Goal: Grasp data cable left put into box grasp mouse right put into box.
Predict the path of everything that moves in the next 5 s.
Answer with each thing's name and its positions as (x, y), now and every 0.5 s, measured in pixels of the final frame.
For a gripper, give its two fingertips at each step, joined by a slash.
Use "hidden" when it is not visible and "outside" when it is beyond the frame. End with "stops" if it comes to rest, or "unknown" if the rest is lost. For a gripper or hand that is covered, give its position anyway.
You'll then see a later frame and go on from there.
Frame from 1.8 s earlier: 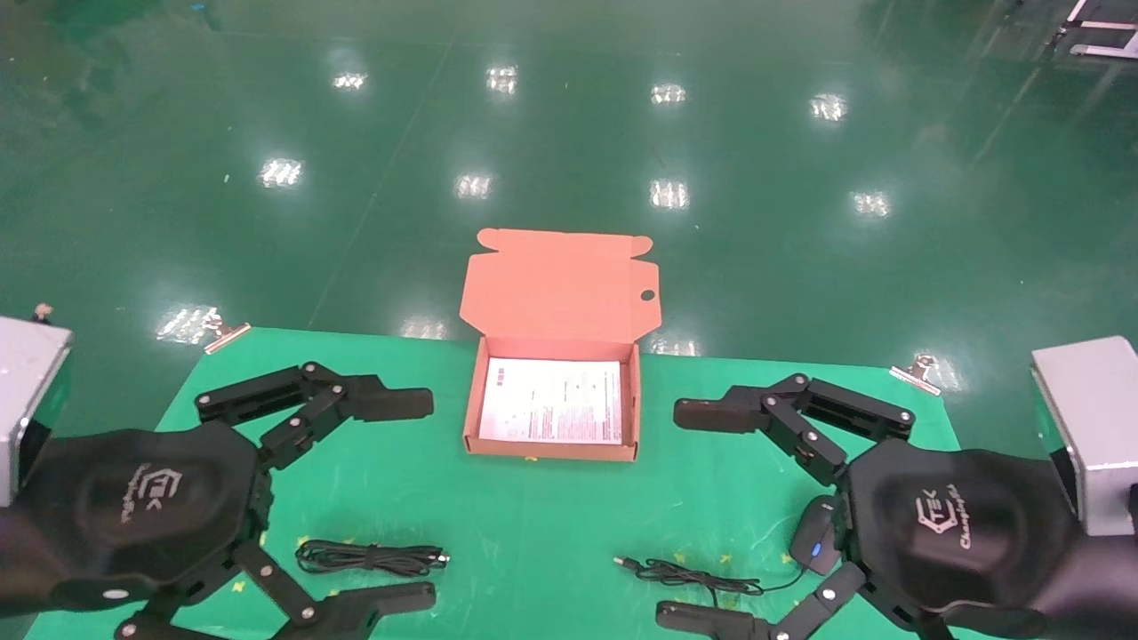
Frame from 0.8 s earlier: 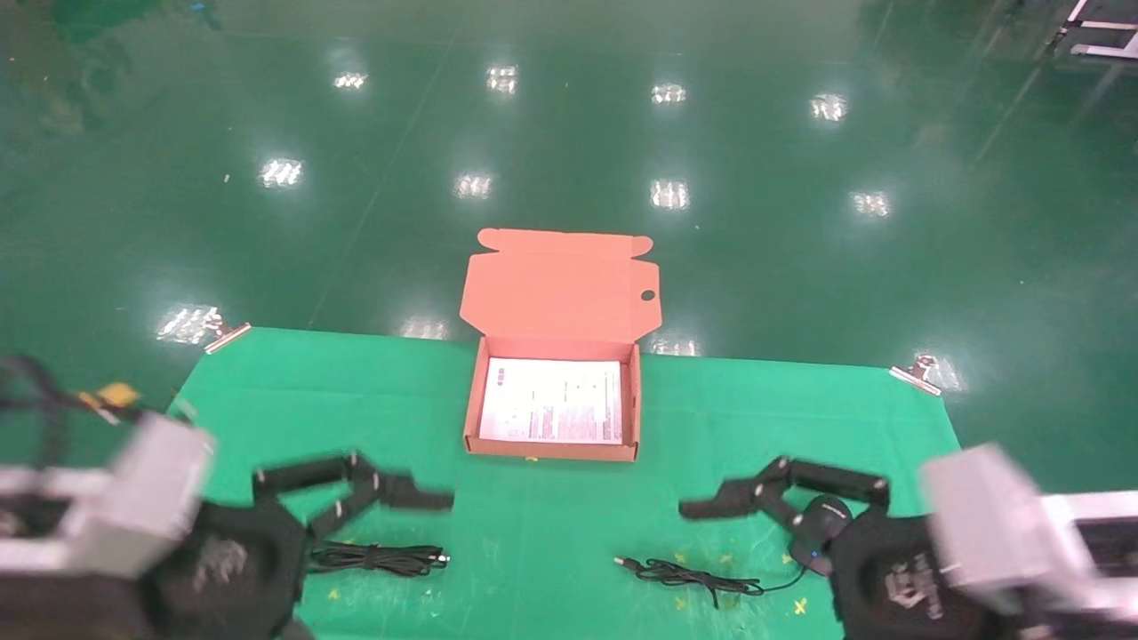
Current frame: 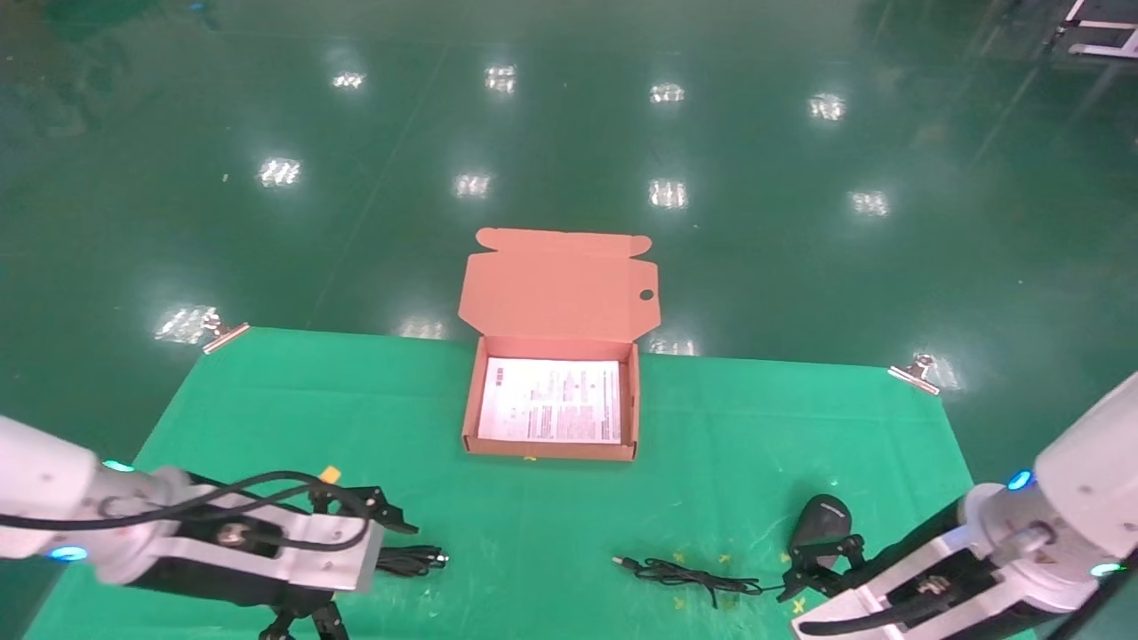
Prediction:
black coiled data cable: (370, 558) (370, 558) (370, 558) (370, 558) (370, 558) (370, 558) (370, 558) (373, 551) (369, 422) (368, 358) (368, 309)
black wired mouse: (816, 537) (816, 537) (816, 537) (816, 537) (816, 537) (816, 537) (816, 537) (813, 540) (776, 450) (720, 396) (660, 352)
robot's left gripper: outside/(414, 561) (373, 617)/(390, 536) (369, 602)/(375, 530) (361, 600)/(365, 531) (354, 595)/(358, 527) (356, 590)/(360, 531) (361, 578)/(363, 546) (363, 551)/(364, 541) (363, 420)/(363, 411) (386, 300)/(386, 291) (391, 228)/(391, 219)
robot's right gripper: outside/(789, 612) outside/(778, 569) (773, 623)/(744, 546) (749, 625)/(724, 551) (746, 628)/(723, 556) (743, 624)/(723, 561) (736, 610)/(725, 577) (732, 579)/(730, 570) (724, 388)/(723, 383) (622, 208)/(622, 203) (557, 145)/(556, 139)

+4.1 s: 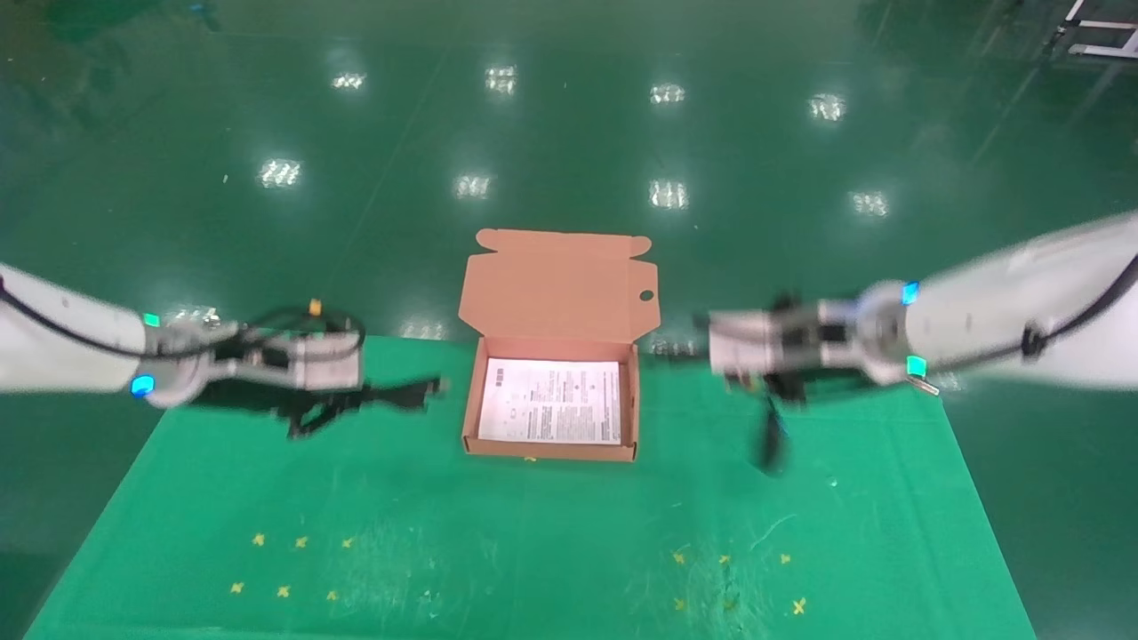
black coiled data cable: (368, 396) (368, 348) (368, 299) (368, 251) (329, 258) (330, 256) (331, 256) (331, 256) (347, 269) (399, 304) (483, 344)
black wired mouse: (768, 432) (708, 388) (648, 343) (589, 299) (581, 339) (551, 392) (546, 418) stops
robot's left gripper: (366, 391)/(366, 382) (390, 280)/(390, 272) (386, 228)/(385, 219) (331, 262)/(330, 254) (306, 270)/(305, 261) (306, 270)/(305, 262) (305, 270)/(305, 262) (305, 270)/(305, 262) (315, 277)/(314, 269) (385, 317)/(385, 310) (477, 353)/(477, 345)
robot's right gripper: (709, 344)/(709, 339) (603, 185)/(603, 180) (554, 151)/(554, 145) (556, 234)/(556, 229) (534, 303)/(534, 298) (521, 351)/(521, 346) (560, 379)/(560, 375) (563, 399)/(564, 395) (570, 407)/(571, 401) (611, 384)/(616, 361) (685, 381)/(695, 331)

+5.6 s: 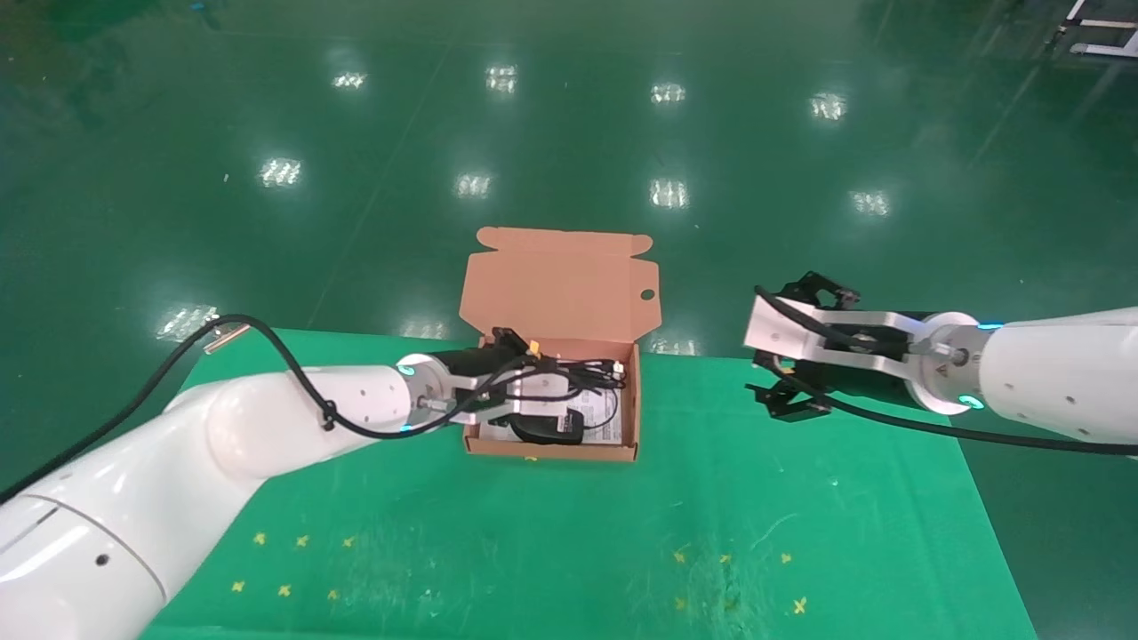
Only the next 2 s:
robot's left gripper: (534, 381)/(535, 374) (537, 391)/(538, 382) (527, 344)/(526, 322) (515, 298)/(506, 252) (526, 345)/(503, 285)
robot's right gripper: (748, 388)/(764, 318) (756, 387)/(772, 316) (757, 347)/(772, 273) (756, 346)/(765, 268) (710, 430)/(725, 354)

